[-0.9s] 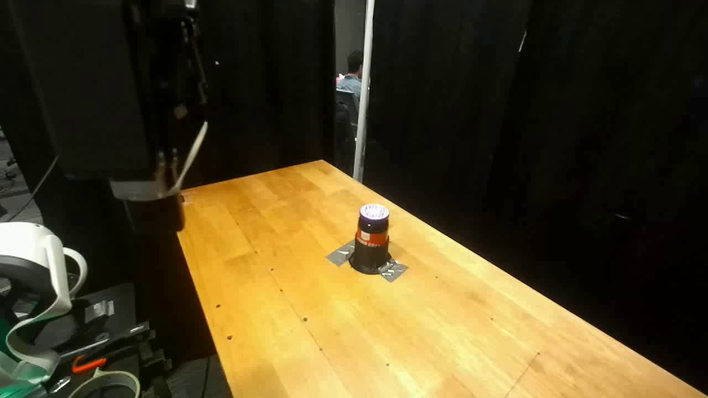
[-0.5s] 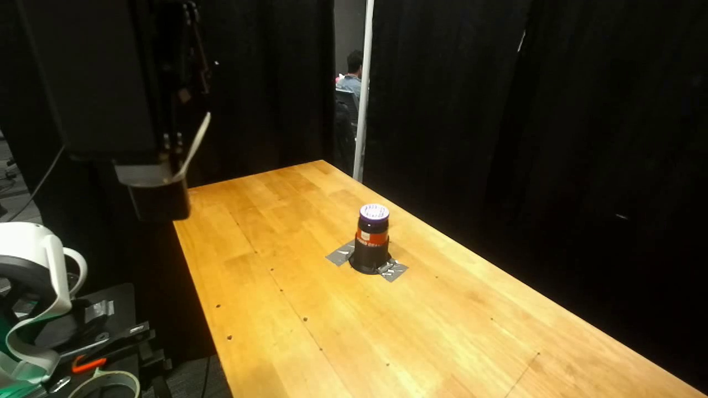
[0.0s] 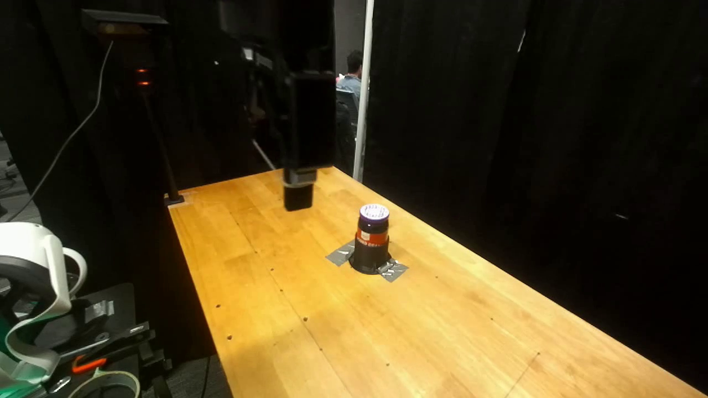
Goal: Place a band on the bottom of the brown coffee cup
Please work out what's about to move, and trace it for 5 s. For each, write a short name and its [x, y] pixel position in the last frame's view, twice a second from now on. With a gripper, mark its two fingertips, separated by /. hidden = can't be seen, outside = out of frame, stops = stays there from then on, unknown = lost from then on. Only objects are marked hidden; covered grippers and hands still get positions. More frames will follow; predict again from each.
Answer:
beige rubber band: [279, 169] [345, 169] [372, 184] [391, 194] [395, 200] [389, 206] [383, 212] [381, 214] [380, 214] [376, 219] [373, 222]
gripper: [297, 210]/[268, 167] [366, 196]/[326, 173] [390, 205]/[356, 185] [407, 213]/[377, 193] [409, 219]/[380, 199] [402, 225]/[374, 205] [393, 234]/[365, 214] [390, 236]/[361, 217] [392, 234]/[362, 217] [388, 237]/[357, 220] [382, 240]/[351, 223]

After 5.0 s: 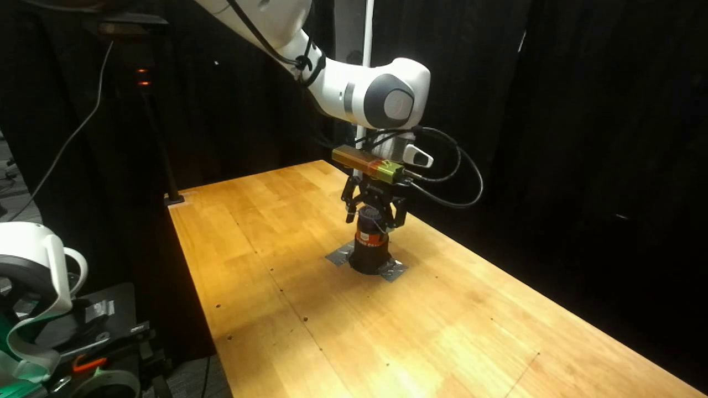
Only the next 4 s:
gripper: [382, 240]/[351, 223] [370, 249]/[340, 233] [351, 251]/[338, 244] [344, 253]/[338, 250] [357, 246]/[351, 244] [342, 239]/[336, 237] [342, 240]/[336, 237] [362, 216]/[356, 213] [363, 229]/[357, 226]

